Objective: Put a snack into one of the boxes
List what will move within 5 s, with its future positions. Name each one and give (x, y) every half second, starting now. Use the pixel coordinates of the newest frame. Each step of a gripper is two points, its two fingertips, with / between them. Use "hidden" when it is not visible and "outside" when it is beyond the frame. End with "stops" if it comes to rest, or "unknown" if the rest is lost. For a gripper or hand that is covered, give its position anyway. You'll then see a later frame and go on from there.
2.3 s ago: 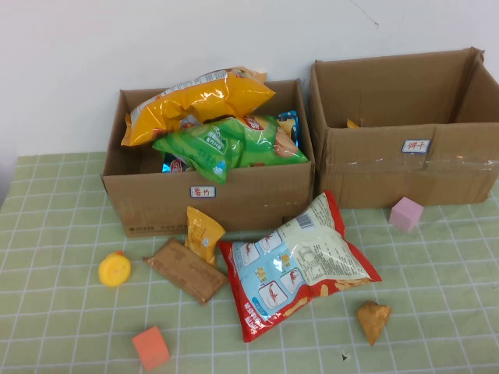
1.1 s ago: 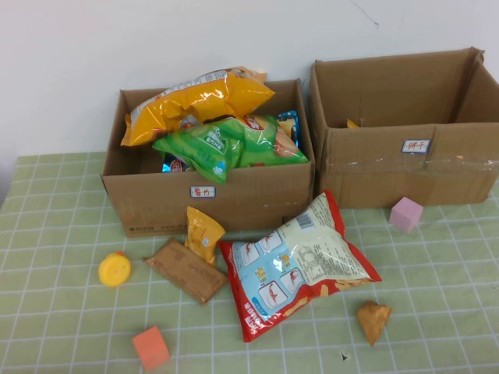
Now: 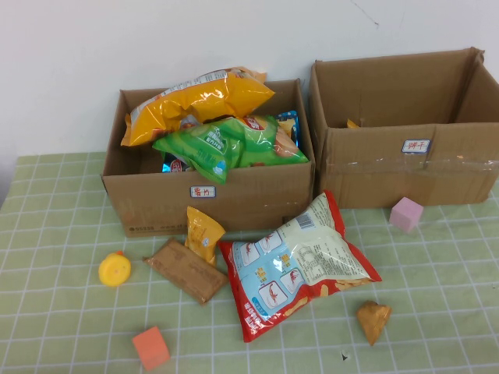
red and blue shrimp chips bag: (292, 265) (292, 265) (292, 265) (292, 265) (292, 265) (290, 265) (287, 264) (277, 205) (230, 51) (228, 60) (226, 69)
small yellow snack packet: (203, 235) (203, 235) (203, 235) (203, 235) (203, 235) (202, 235) (201, 235) (190, 249) (194, 248) stops
robot's right gripper: outside outside outside (441, 242)/(441, 242) (333, 213)/(366, 205) (302, 221)/(340, 221) (297, 228)/(322, 229) (295, 172)/(301, 172) (276, 17)/(282, 18) (239, 7)/(244, 8) (239, 38)/(244, 39)

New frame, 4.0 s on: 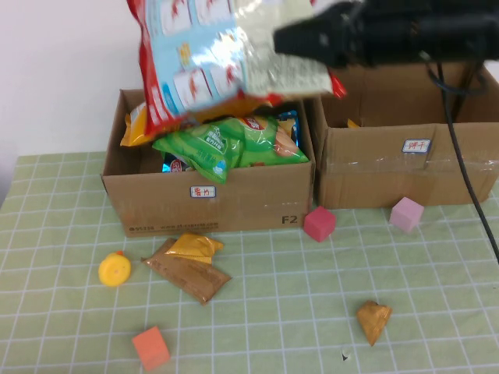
red and blue shrimp chips bag: (230, 51) (228, 60) (226, 69) (226, 77) (221, 76) (217, 75) stops
gold triangular snack packet: (373, 320) (373, 320) (373, 320) (373, 320) (373, 320) (373, 320) (373, 320) (373, 320) (374, 316) (377, 306) (379, 296)
large yellow chips bag: (195, 103) (193, 107) (191, 111) (189, 113) (186, 115) stops
robot's right gripper: (276, 17)/(282, 18) (239, 7)/(244, 8) (239, 38)/(244, 39) (252, 65)/(256, 65) (248, 86)/(271, 88) (300, 19)/(305, 19) (397, 2)/(398, 2) (415, 268)/(416, 268) (370, 311)/(395, 298) (331, 299)/(370, 283) (346, 300)/(353, 296)

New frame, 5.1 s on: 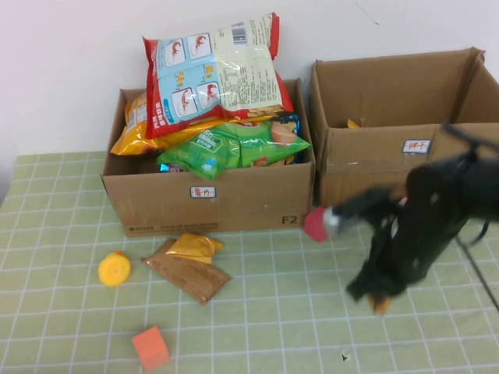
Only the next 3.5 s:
robot's right gripper: (348, 280)/(354, 278) (398, 63)/(405, 61) (383, 87)/(421, 86) outside outside outside outside outside

